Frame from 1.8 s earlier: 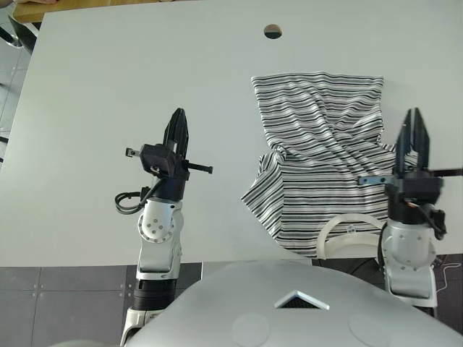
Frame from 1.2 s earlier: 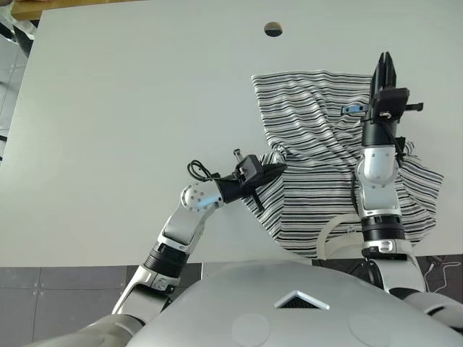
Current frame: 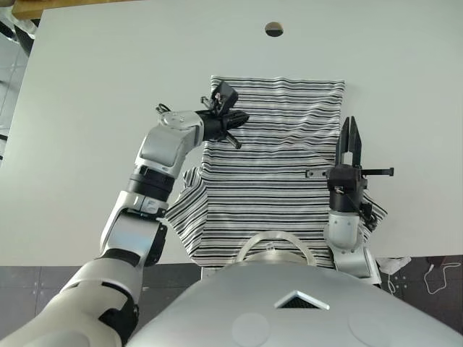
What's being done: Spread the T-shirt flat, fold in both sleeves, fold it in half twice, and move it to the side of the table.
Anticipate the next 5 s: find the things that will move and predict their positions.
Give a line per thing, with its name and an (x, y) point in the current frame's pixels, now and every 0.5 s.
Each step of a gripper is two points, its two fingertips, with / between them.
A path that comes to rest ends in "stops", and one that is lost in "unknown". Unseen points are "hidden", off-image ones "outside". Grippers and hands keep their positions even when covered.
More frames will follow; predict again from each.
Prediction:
black and white striped T-shirt: (273, 179) (250, 145) (250, 145) (250, 145) (251, 145) (253, 144) (256, 143) stops
left gripper: (248, 114)/(249, 117) (211, 85)/(213, 88) (156, 155)/(163, 162) (146, 183)/(154, 190) (161, 187)/(166, 191) (181, 185)/(184, 188) (206, 177)/(209, 180) (223, 176)/(228, 181) (237, 177)/(245, 185) (246, 177)/(254, 186) (230, 157)/(241, 166)
right gripper: (348, 116)/(353, 116) (343, 115)/(348, 114) (352, 126)/(357, 126) (358, 131)/(362, 131) (361, 132)/(365, 131) (360, 131)/(364, 131) (357, 130)/(361, 130) (355, 142)/(360, 141) (354, 156)/(359, 157) (353, 160)/(358, 160) (346, 157)/(351, 158)

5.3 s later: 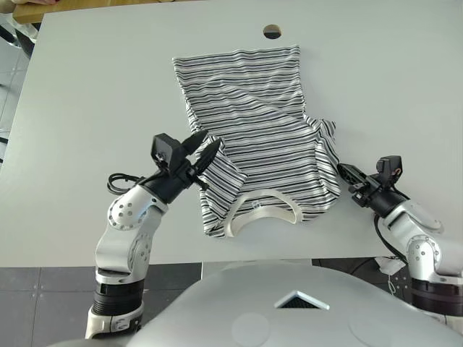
black and white striped T-shirt: (256, 142) (255, 140) (254, 140) (253, 139) (251, 138) (252, 138) (259, 169) (256, 162) (254, 134) stops
left gripper: (208, 130)/(221, 140) (201, 131)/(214, 142) (197, 146)/(207, 166) (192, 161)/(200, 190) (208, 177)/(208, 210) (223, 196)/(221, 205) (211, 238)/(209, 241) (207, 188)/(206, 191) (189, 103)/(191, 107) (188, 78)/(193, 83) (210, 108)/(213, 111)
right gripper: (337, 165)/(340, 166) (304, 158)/(307, 156) (324, 169)/(331, 158) (345, 181)/(354, 160) (319, 203)/(321, 180) (309, 209)/(307, 198) (309, 253)/(307, 250) (306, 206)/(307, 201) (316, 107)/(321, 100) (311, 104)/(320, 95) (301, 101)/(304, 97)

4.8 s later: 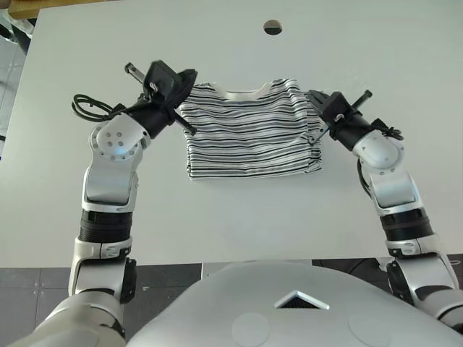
black and white striped T-shirt: (252, 131) (252, 131) (242, 167) (239, 178) (240, 180) (241, 189) (241, 198) (239, 175) (237, 158) (237, 153) (237, 152)
left gripper: (193, 69)/(197, 72) (236, 166)/(237, 169) (206, 143)/(207, 146) (195, 165)/(195, 177) (200, 196)/(200, 209) (209, 212)/(207, 220) (217, 227)/(214, 231) (202, 184)/(202, 187) (196, 152)/(198, 155) (179, 124)/(185, 127) (216, 146)/(219, 149)
right gripper: (306, 95)/(310, 90) (294, 111)/(295, 108) (266, 192)/(267, 188) (286, 218)/(288, 204) (303, 219)/(304, 203) (297, 228)/(297, 217) (291, 236)/(289, 232) (285, 171)/(285, 168) (284, 140)/(285, 135) (301, 123)/(300, 118) (283, 125)/(283, 120)

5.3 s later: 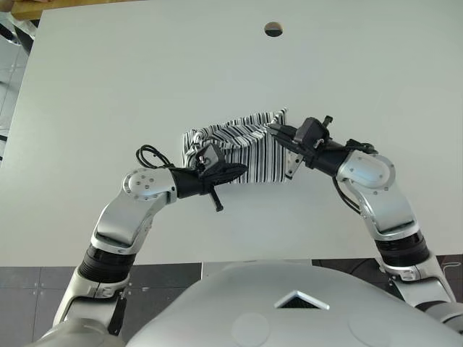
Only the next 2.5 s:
black and white striped T-shirt: (237, 152) (236, 150) (288, 129) (378, 104) (395, 111) (395, 111)
left gripper: (247, 167)/(247, 170) (226, 116)/(228, 119) (202, 73)/(206, 75) (191, 70)/(195, 72) (184, 85)/(188, 86) (179, 93)/(183, 94)
right gripper: (266, 129)/(267, 124) (263, 142)/(263, 139) (316, 137)/(317, 134) (409, 104)/(412, 103) (426, 88)/(431, 87) (426, 87)/(431, 86)

